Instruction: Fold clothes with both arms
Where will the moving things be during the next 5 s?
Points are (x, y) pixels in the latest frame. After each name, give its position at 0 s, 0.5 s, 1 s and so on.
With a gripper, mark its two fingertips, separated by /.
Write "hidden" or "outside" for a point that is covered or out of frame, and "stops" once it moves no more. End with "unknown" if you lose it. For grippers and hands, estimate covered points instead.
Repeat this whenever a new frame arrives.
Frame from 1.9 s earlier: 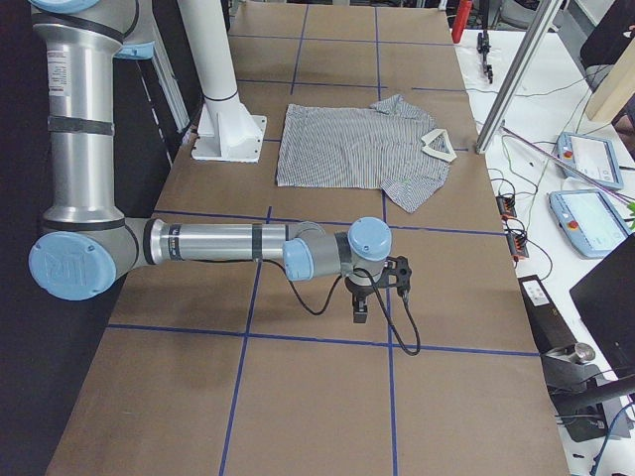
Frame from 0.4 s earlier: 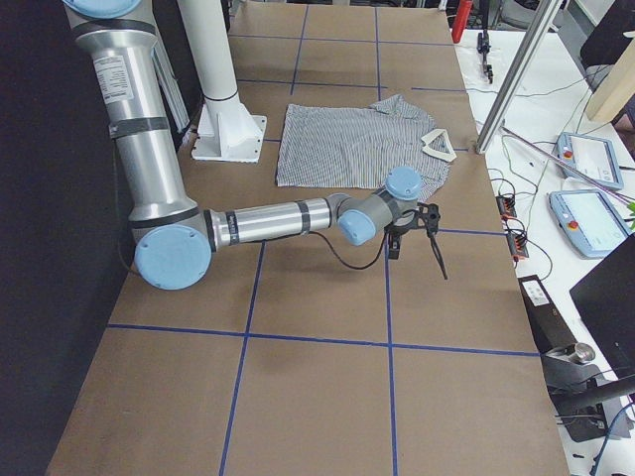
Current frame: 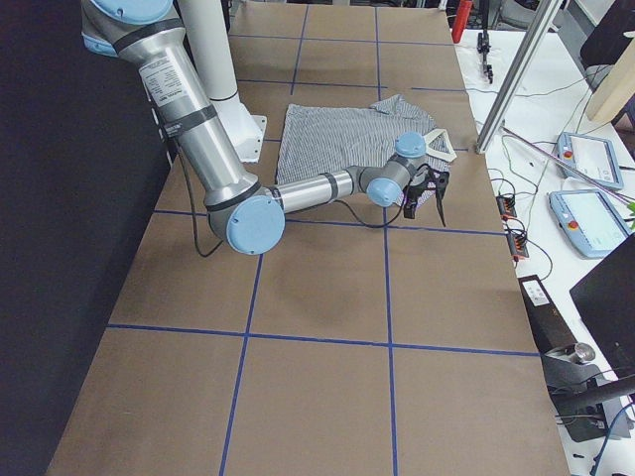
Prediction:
robot's left gripper: outside outside outside outside outside outside outside outside (379, 15)/(376, 15) (392, 58)/(392, 64) (399, 81)/(399, 88)
robot's right gripper: (417, 197)/(411, 219) (420, 197)/(411, 214) (416, 201)/(408, 216) (413, 207)/(409, 216) (413, 205)/(413, 205) (415, 184)/(415, 185) (420, 168)/(420, 168) (423, 171)/(423, 172) (424, 156)/(417, 171) (419, 165)/(411, 186) (413, 176)/(405, 198)

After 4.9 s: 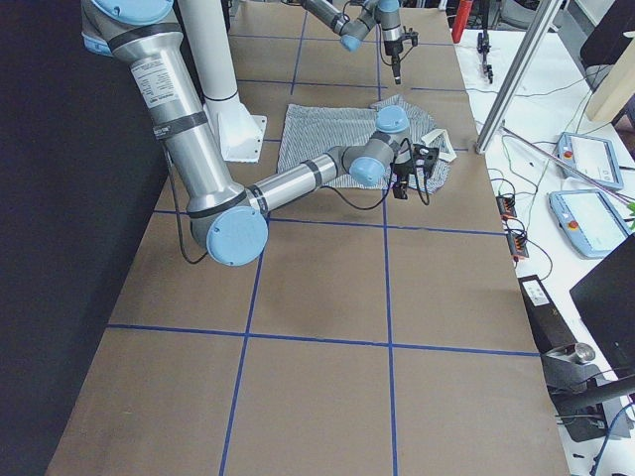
robot's left gripper: (399, 80)/(399, 86) (399, 90)/(399, 97) (400, 94)/(399, 100) (401, 96)/(400, 100) (401, 97)/(401, 98) (401, 97)/(401, 97) (404, 113)/(404, 113) (408, 118)/(408, 118) (407, 119)/(407, 121) (399, 107)/(398, 112) (373, 93)/(371, 96)
robot's right gripper: (413, 176)/(405, 198) (413, 176)/(405, 198) (413, 177)/(405, 200) (413, 177)/(405, 200) (414, 177)/(405, 200) (414, 179)/(406, 201) (415, 181)/(407, 204) (416, 181)/(408, 204) (414, 175)/(406, 198) (383, 154)/(371, 176) (327, 163)/(313, 180)

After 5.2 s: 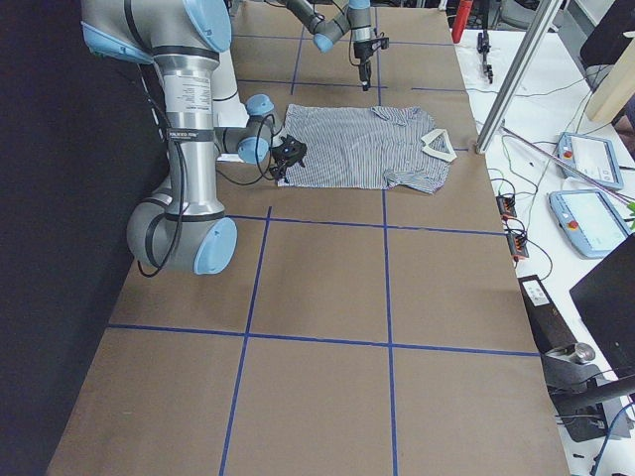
robot's left gripper: (369, 90)/(367, 93) (368, 89)/(365, 92) (368, 89)/(365, 92) (368, 89)/(365, 92) (368, 89)/(365, 91) (365, 88)/(362, 90) (332, 94)/(332, 98) (303, 105)/(304, 110) (294, 107)/(295, 112) (293, 106)/(294, 111) (291, 106)/(291, 106)
robot's right gripper: (305, 168)/(290, 183) (290, 170)/(275, 183) (289, 174)/(274, 186) (286, 178)/(275, 187) (284, 181)/(277, 187) (280, 181)/(279, 182) stops

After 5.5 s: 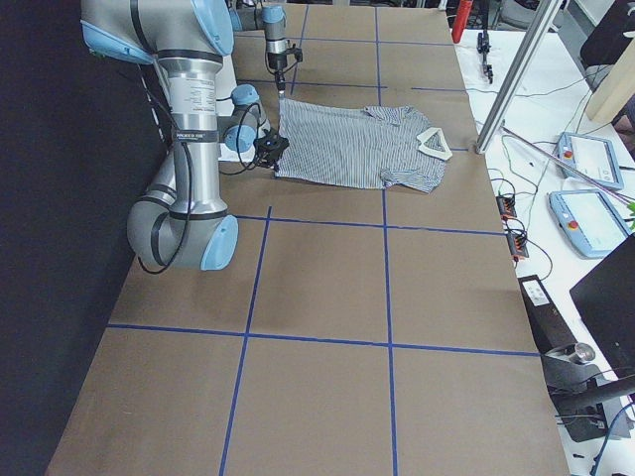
striped polo shirt: (358, 146) (367, 146) (377, 146) (385, 146) (389, 146) (393, 147) stops
robot's left gripper: (284, 102)/(284, 102) (286, 97)/(286, 97) (334, 99)/(334, 100) (380, 97)/(381, 97) (395, 102)/(395, 102) (405, 102)/(405, 102) (408, 101)/(408, 101) stops
robot's right gripper: (277, 172)/(277, 172) (288, 160)/(288, 161) (331, 159)/(331, 159) (377, 164)/(377, 165) (410, 176)/(410, 176) (420, 182)/(420, 182) (424, 184)/(424, 185) (425, 186)/(425, 186) (427, 182)/(423, 186) (433, 167)/(423, 177) (409, 167)/(397, 179)

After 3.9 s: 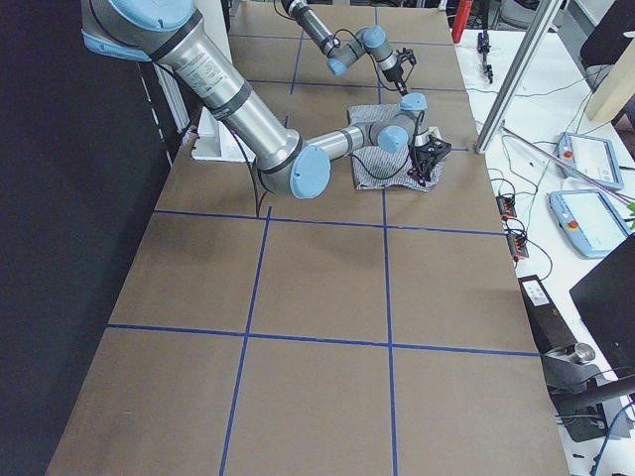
striped polo shirt: (395, 147) (395, 147) (395, 147) (395, 147) (395, 147) (395, 147) (386, 148) (374, 150) (352, 156) (326, 164) (326, 164)
robot's left gripper: (409, 101)/(409, 101) (409, 100)/(410, 101) (411, 99)/(412, 100) (411, 98)/(411, 100) (410, 98)/(411, 100) (410, 98)/(411, 100) (411, 98)/(411, 100) (411, 96)/(411, 98) (408, 95)/(409, 97) (394, 100)/(394, 102) (371, 102)/(372, 103)
robot's right gripper: (427, 183)/(424, 186) (432, 169)/(423, 179) (416, 166)/(404, 178) (379, 174)/(366, 186) (369, 179)/(357, 191) (364, 182)/(355, 191) (359, 186)/(359, 186) (343, 175)/(342, 176) (286, 170)/(286, 171) (259, 168)/(255, 172) (290, 147)/(274, 161)

